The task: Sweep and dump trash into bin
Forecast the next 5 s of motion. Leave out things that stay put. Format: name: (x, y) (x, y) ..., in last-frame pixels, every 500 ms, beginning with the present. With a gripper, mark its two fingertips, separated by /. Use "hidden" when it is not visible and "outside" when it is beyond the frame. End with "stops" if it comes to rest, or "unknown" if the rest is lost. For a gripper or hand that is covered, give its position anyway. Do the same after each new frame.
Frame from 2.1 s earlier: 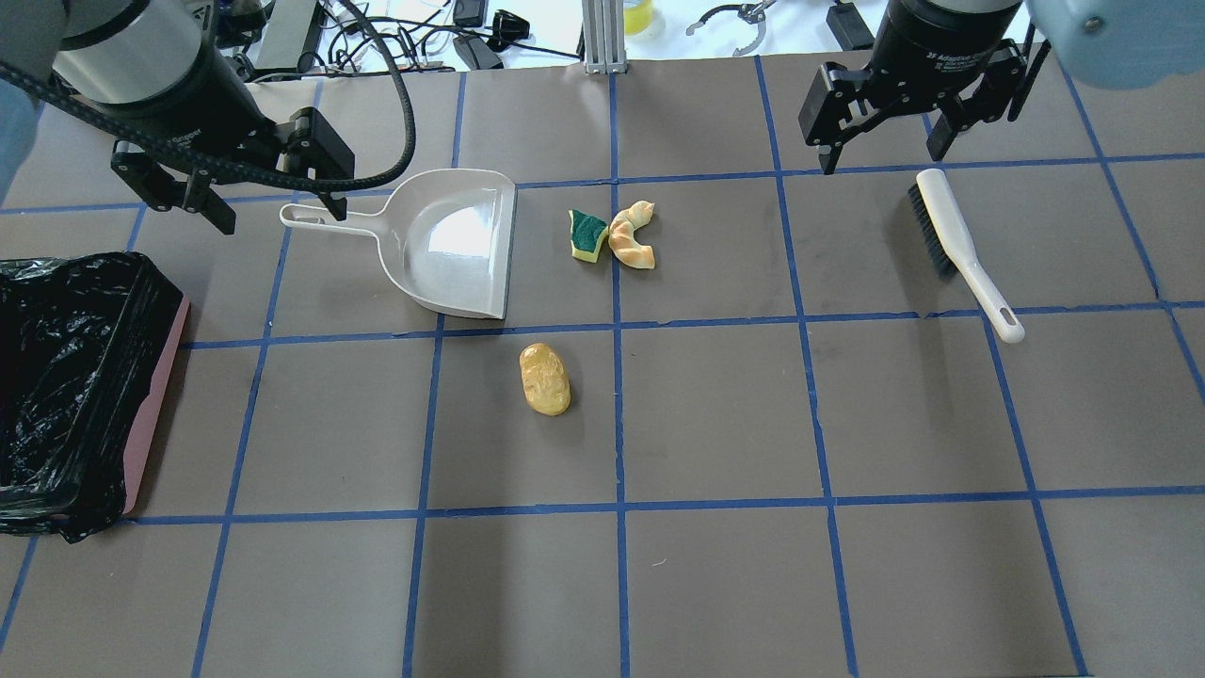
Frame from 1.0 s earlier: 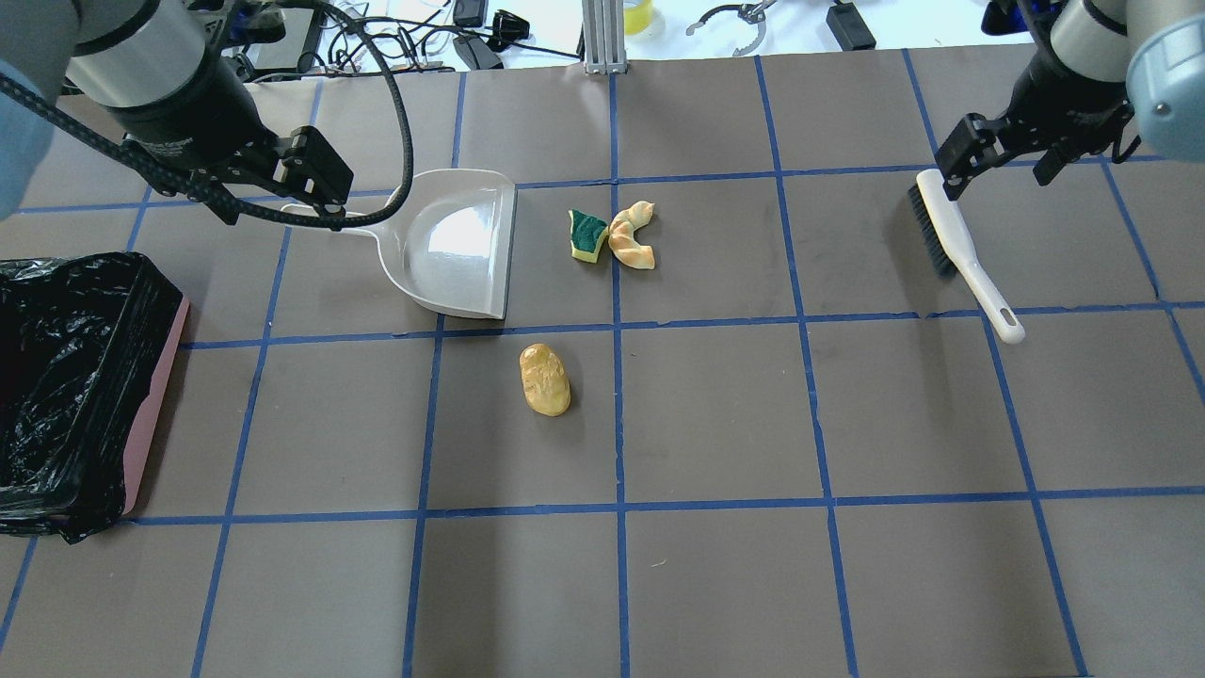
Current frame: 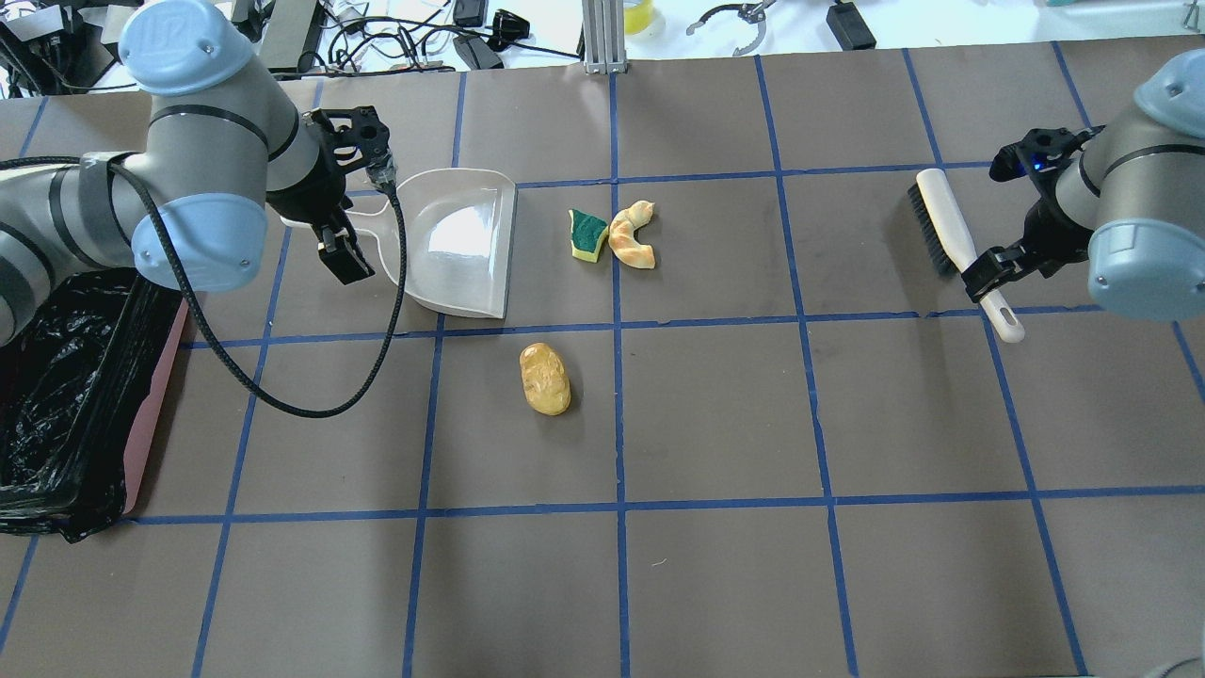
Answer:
white brush with black bristles: (958, 245) (958, 245) (958, 245) (954, 245) (948, 233) (917, 212) (824, 218) (735, 236) (682, 242) (640, 245) (562, 247)
green and yellow sponge: (587, 234) (587, 234) (587, 234) (587, 234) (587, 234) (587, 234) (587, 234) (587, 234) (583, 235) (569, 238) (507, 240)
croissant: (631, 235) (631, 235) (631, 235) (631, 235) (631, 235) (631, 235) (631, 235) (631, 235) (625, 233) (610, 230) (546, 233)
robot's left gripper: (348, 212)/(367, 274) (347, 191)/(338, 251) (347, 188)/(331, 244) (344, 204)/(332, 258) (346, 223)/(341, 253) stops
robot's right gripper: (973, 296)/(1040, 274) (969, 315)/(1030, 296) (963, 317)/(1012, 302) (968, 314)/(998, 305) (977, 303)/(996, 298) (959, 273)/(979, 270) (821, 275)/(842, 275) (732, 300)/(752, 301) (668, 302)/(688, 303) (635, 305)/(655, 307) (548, 306)/(567, 311)

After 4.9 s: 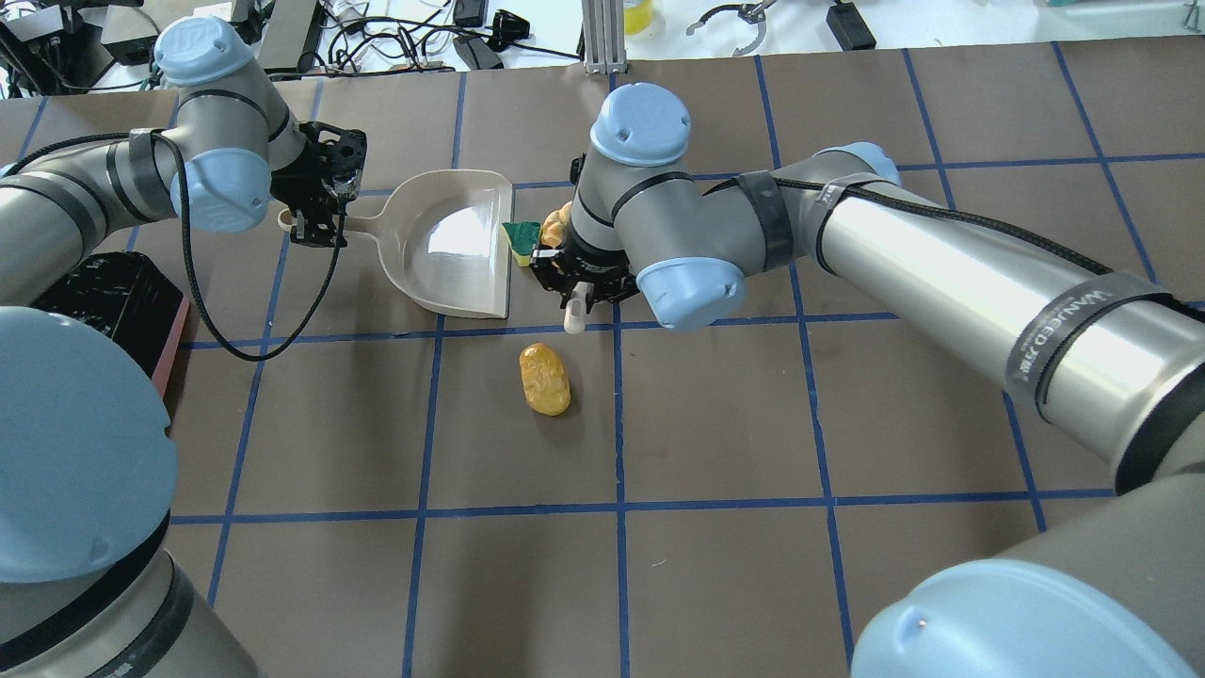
white dustpan: (433, 241) (433, 241) (433, 241) (434, 238) (435, 231) (416, 278) (418, 362) (421, 374) stops
white brush with black bristles: (576, 245) (522, 252) (517, 243) (555, 270) (631, 335) (635, 415) (596, 440) (550, 437) (503, 430) (480, 417) (499, 393)
green and yellow sponge: (522, 241) (464, 238) (452, 235) (449, 231) (451, 225) (435, 269) (437, 350) (424, 370) (409, 381) stops
croissant: (561, 232) (502, 235) (489, 234) (487, 231) (491, 225) (477, 271) (480, 351) hidden hidden hidden hidden
robot's left gripper: (346, 228)/(343, 246) (347, 228)/(343, 247) (347, 228)/(343, 247) (347, 227)/(343, 246) (348, 218)/(345, 237) (328, 261)/(324, 281) (324, 346)/(319, 369) (336, 380)/(332, 403) (334, 374)/(330, 397) (331, 361)/(327, 384) (330, 356)/(326, 379)
robot's right gripper: (568, 304)/(587, 308) (507, 315)/(526, 320) (476, 299)/(496, 306) (550, 296)/(571, 301) (630, 379)/(653, 382) (627, 459)/(649, 463) (583, 492)/(606, 496) (540, 482)/(563, 486) (490, 474)/(512, 480) (435, 469)/(458, 476) (464, 456)/(486, 460)

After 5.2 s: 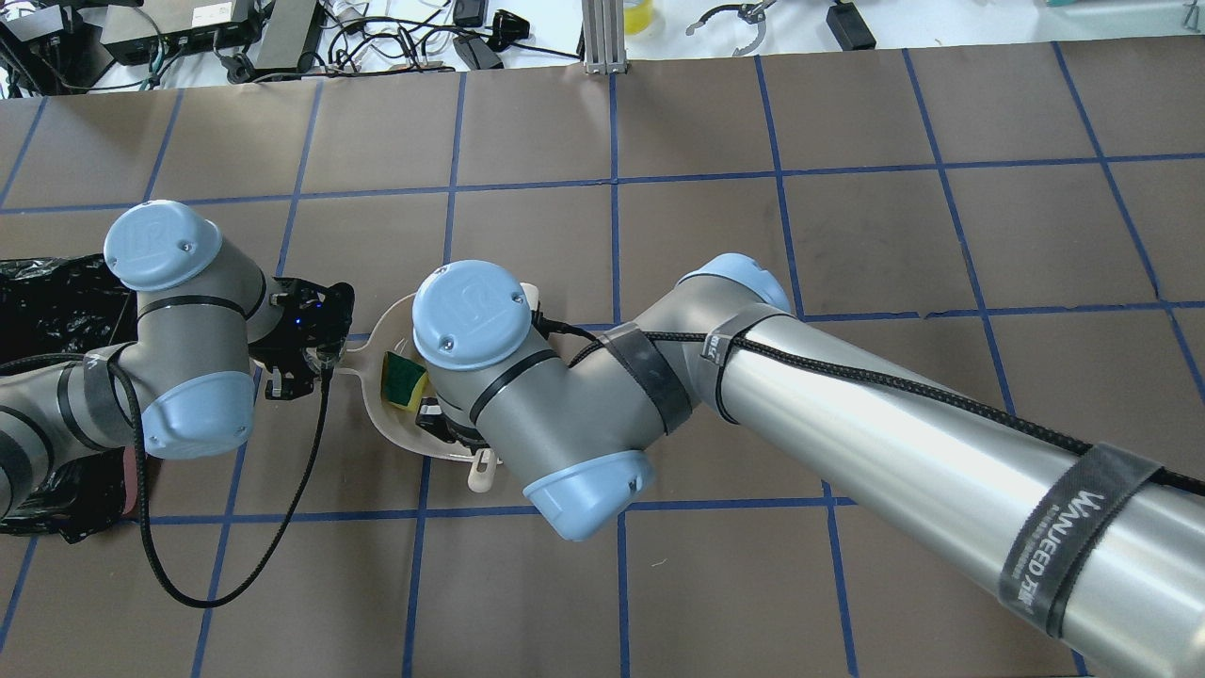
white dustpan: (424, 371) (405, 360) (306, 314) (207, 268) (72, 281) (4, 301) hidden (4, 264) (50, 183) (153, 131) (353, 128)
white brush with black bristles: (505, 386) (556, 363) (696, 290) (835, 217) (936, 190) (965, 208) (958, 229) (955, 234) (958, 243) stops
green and yellow sponge: (403, 382) (386, 371) (293, 334) (199, 297) (66, 309) hidden hidden (55, 315) (78, 332) (92, 343) (92, 343)
croissant: hidden (429, 356) (336, 308) (243, 261) (104, 280) (13, 299) hidden (90, 383) (87, 389) stops
yellow potato: hidden (436, 330) (338, 272) (241, 214) (100, 226) (9, 241) hidden (126, 303) (120, 308) stops
robot's left gripper: (330, 356)/(326, 379) (327, 348)/(323, 371) (281, 305)/(280, 328) (145, 269)/(142, 294) outside outside outside outside outside (1, 19)/outside (247, 100)/(244, 125)
robot's right gripper: (480, 449)/(502, 454) (522, 430)/(544, 433) (652, 341)/(675, 343) (836, 260)/(858, 261) (947, 250)/(968, 251) (978, 272)/(998, 273) (968, 292)/(988, 293) (964, 295)/(984, 296) (957, 295)/(994, 296) (951, 284)/(1010, 285) (950, 290)/(1009, 291)

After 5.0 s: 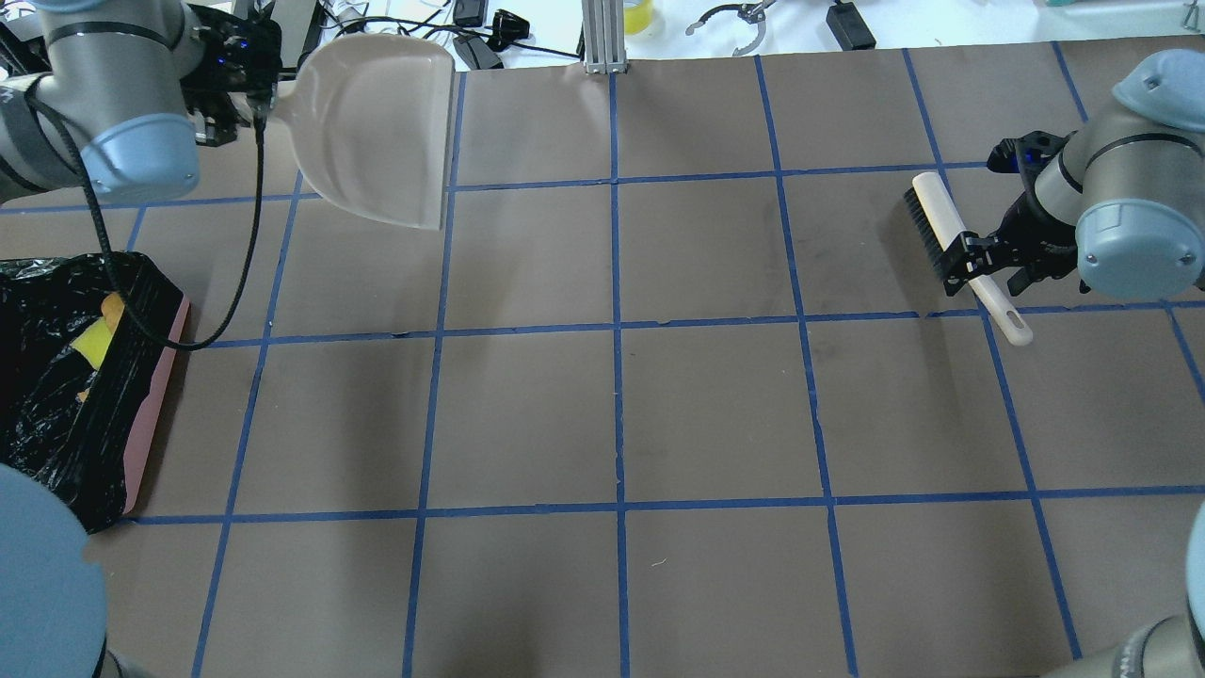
white dustpan: (358, 128) (417, 194) (422, 217) (422, 231) stops
robot's left gripper: (251, 103)/(248, 128) (330, 173)/(325, 193) (337, 200)/(332, 218) (338, 213)/(333, 231) (343, 214)/(335, 246) (359, 172)/(345, 229) (342, 154)/(353, 220) (320, 201)/(391, 242) (283, 223)/(377, 237) (236, 231)/(341, 232) (260, 221)/(361, 214)
robot's right gripper: (949, 290)/(1009, 291) (943, 304)/(1003, 306) (937, 298)/(1000, 304) (945, 270)/(1017, 276) (945, 205)/(1026, 208) (882, 169)/(976, 166) (866, 177)/(966, 168) (851, 185)/(950, 174) stops

